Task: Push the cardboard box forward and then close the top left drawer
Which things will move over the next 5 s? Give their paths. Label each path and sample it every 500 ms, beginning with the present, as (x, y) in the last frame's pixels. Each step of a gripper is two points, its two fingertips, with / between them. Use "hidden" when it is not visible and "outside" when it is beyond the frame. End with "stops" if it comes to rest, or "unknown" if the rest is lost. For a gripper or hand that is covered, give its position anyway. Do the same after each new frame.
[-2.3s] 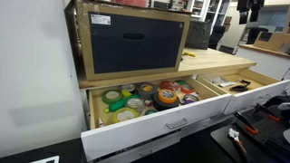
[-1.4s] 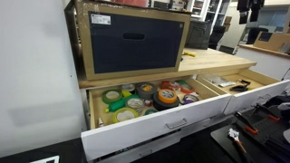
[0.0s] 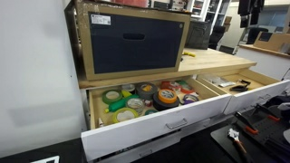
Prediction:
gripper: (253, 25)/(244, 27) (247, 28)/(244, 32) (205, 45)/(202, 51) (180, 56)/(179, 63) (174, 57)/(178, 64) (173, 58)/(181, 64) (174, 59)/(183, 64) stops

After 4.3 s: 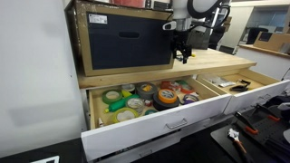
gripper: (175, 59)/(185, 63) (175, 59)/(184, 64) (174, 64)/(185, 70) (174, 74)/(188, 84) (176, 86)/(194, 98) (177, 99)/(196, 111) (176, 111)/(198, 123) (178, 120)/(199, 133) (179, 122)/(197, 133) (181, 123)/(188, 127) (181, 115)/(181, 116)

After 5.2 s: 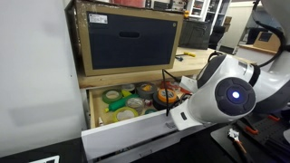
white drawer with metal handle: (150, 113) (148, 108) (145, 102) (143, 99) (142, 96) (141, 95) (140, 93) stops
gripper: (181, 115)/(181, 115) (178, 110)/(178, 110) (179, 99)/(179, 99) (180, 92)/(180, 92) (180, 88)/(180, 88) (179, 86)/(179, 86) (183, 79)/(183, 79) (184, 76)/(184, 76) (176, 84)/(176, 84) (178, 91)/(178, 91) (183, 89)/(184, 89)

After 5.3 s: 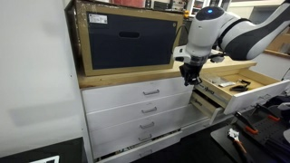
gripper: (186, 84)/(187, 85) (195, 82)/(195, 82) (207, 81)/(208, 81) (218, 75)/(219, 81) (227, 66)/(225, 74) (230, 58)/(225, 63) (229, 47)/(224, 51) (231, 41)/(224, 42) (233, 36)/(226, 34) (240, 34)/(233, 31) (244, 33)/(237, 29)

